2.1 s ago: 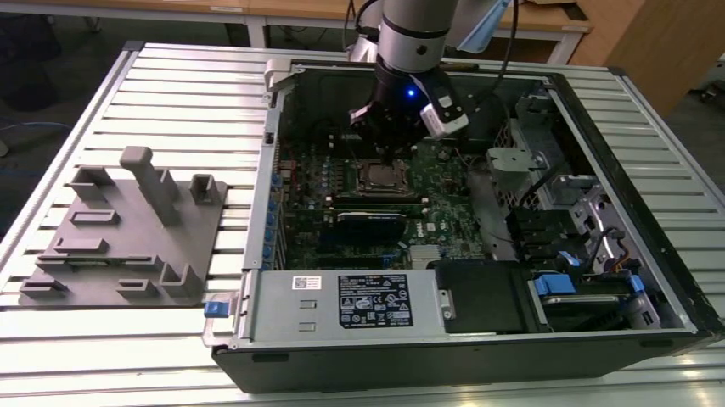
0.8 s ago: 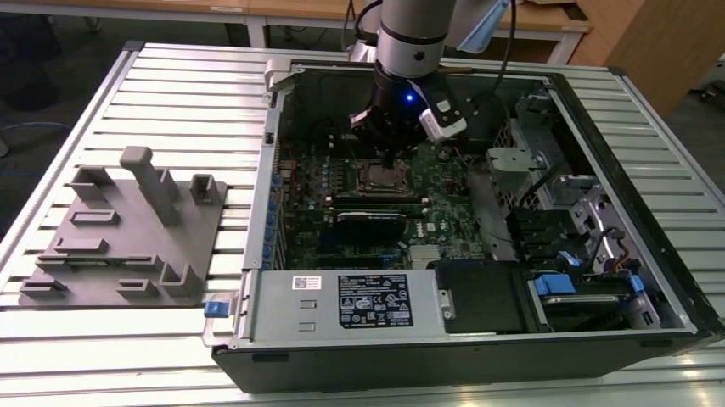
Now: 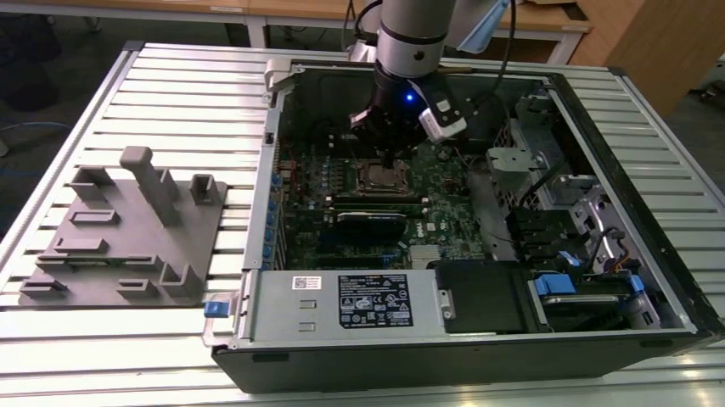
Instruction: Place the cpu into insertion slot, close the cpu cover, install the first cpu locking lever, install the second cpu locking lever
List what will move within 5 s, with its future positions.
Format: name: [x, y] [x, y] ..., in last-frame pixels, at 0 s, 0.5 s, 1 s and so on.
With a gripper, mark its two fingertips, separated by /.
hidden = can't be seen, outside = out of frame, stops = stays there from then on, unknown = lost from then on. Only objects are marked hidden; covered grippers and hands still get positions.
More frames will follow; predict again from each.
gripper: [386, 171]/[386, 171] [384, 171]/[384, 171] [378, 171]/[378, 171] [373, 171]/[372, 171] [373, 170]/[372, 170] [373, 165]/[373, 165] [374, 160]/[374, 160] [374, 160]/[374, 160] [371, 160]/[371, 160] [362, 160]/[362, 160] [356, 160]/[356, 160]

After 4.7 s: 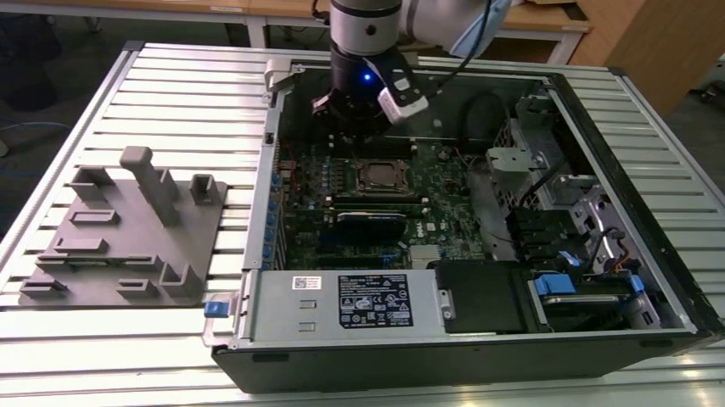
gripper: [359, 160]/[359, 160] [356, 160]/[355, 160] [350, 160]/[350, 160] [345, 159]/[345, 159] [341, 159]/[341, 159] [338, 155]/[338, 155] [336, 148]/[336, 148] [335, 142]/[335, 142] stops

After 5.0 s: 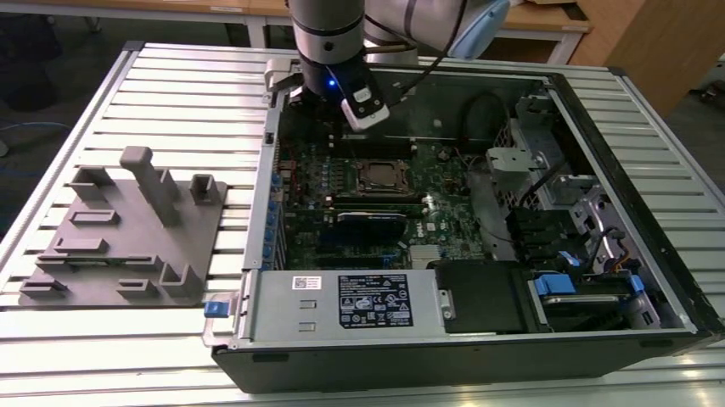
metal cpu locking lever: [352, 146] [354, 145] [357, 145] [363, 146] [368, 148] [374, 149] stops
gripper: [339, 140]/[339, 140] [343, 140]/[343, 140] [350, 140]/[350, 140] [357, 141]/[357, 141] [363, 141]/[362, 141] [363, 142]/[363, 142] [363, 146]/[363, 146] [368, 149]/[368, 149] [375, 150]/[374, 150] [378, 152]/[378, 152] [382, 153]/[382, 153]

